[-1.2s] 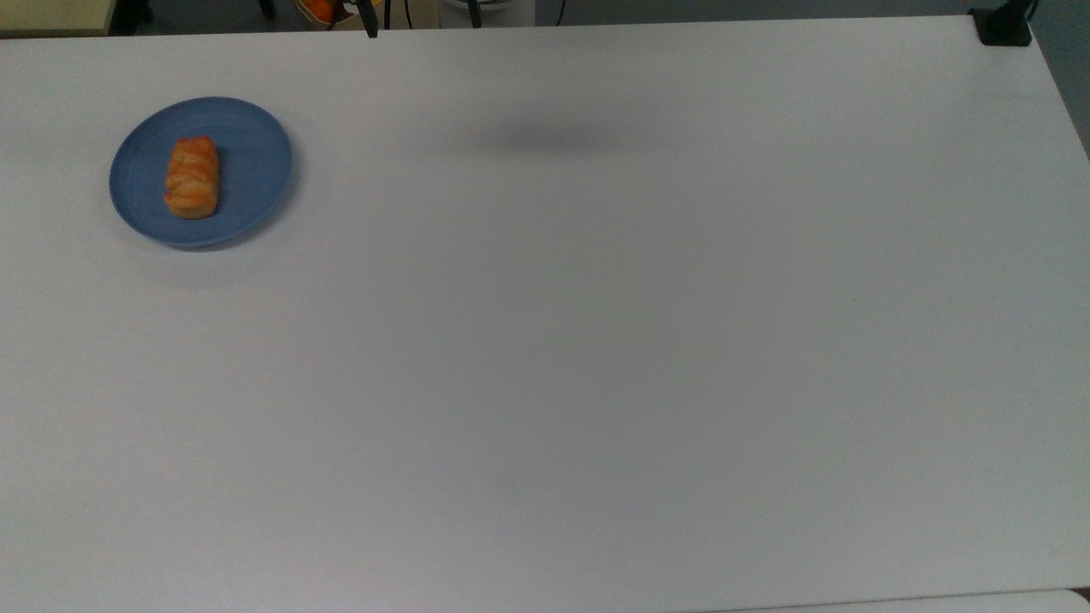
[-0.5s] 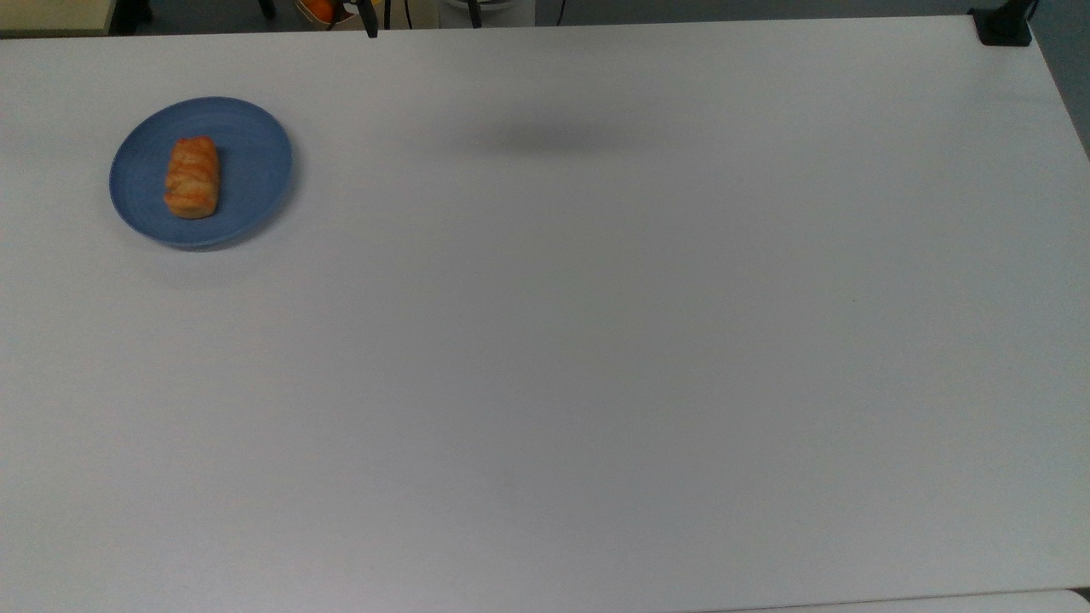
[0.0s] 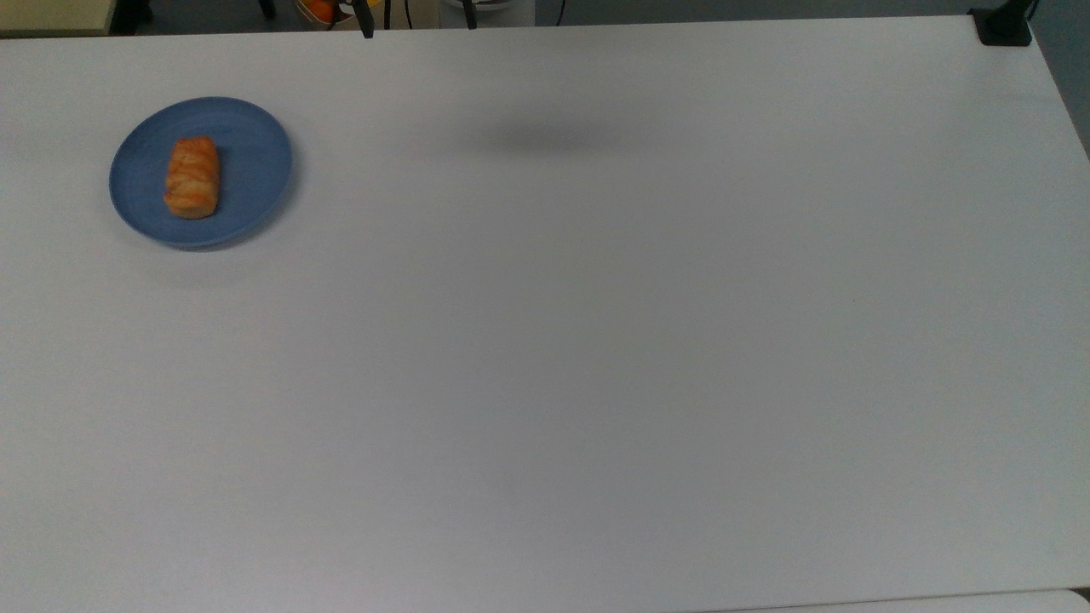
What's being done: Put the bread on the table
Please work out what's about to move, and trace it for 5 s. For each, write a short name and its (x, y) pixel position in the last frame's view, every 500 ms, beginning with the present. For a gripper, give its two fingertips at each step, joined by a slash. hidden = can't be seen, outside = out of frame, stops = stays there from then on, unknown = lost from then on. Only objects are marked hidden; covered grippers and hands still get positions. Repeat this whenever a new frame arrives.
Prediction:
golden bread pastry: (192, 177) (192, 177) (192, 177) (192, 177) (192, 177) (192, 177) (193, 177) (199, 179) (193, 159) (304, 135) (477, 133)
gripper: (374, 33)/(468, 26) (367, 33)/(460, 18) (237, 19)/(330, 6) (146, 31)/(235, 25) (138, 113)/(217, 113) (149, 160)/(224, 162) (160, 185)/(231, 188) (186, 197)/(221, 197) (184, 180)/(213, 181) (240, 134)/(272, 132) (483, 142)/(516, 137)

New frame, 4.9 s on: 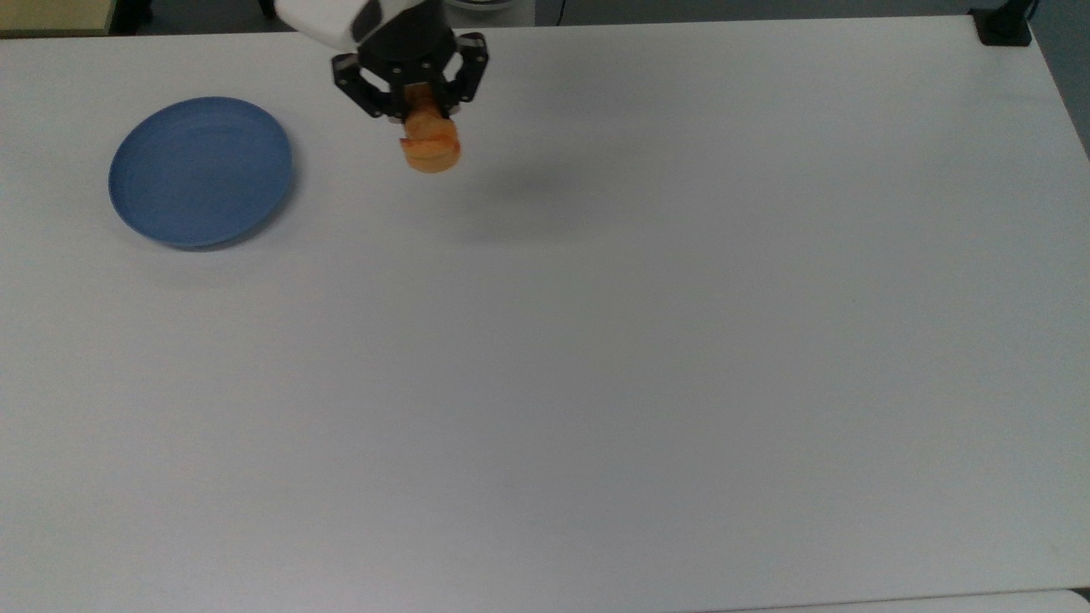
golden bread pastry: (427, 126) (624, 154) (775, 237) (818, 297) (819, 321) stops
gripper: (417, 139)/(450, 134) (609, 166)/(642, 161) (767, 262)/(799, 255) (809, 329)/(840, 322) (802, 347)/(843, 338) (803, 337)/(877, 319) (738, 224)/(827, 215) (591, 21)/(691, 23) outside (388, 6)/(483, 11) (394, 53)/(490, 49)

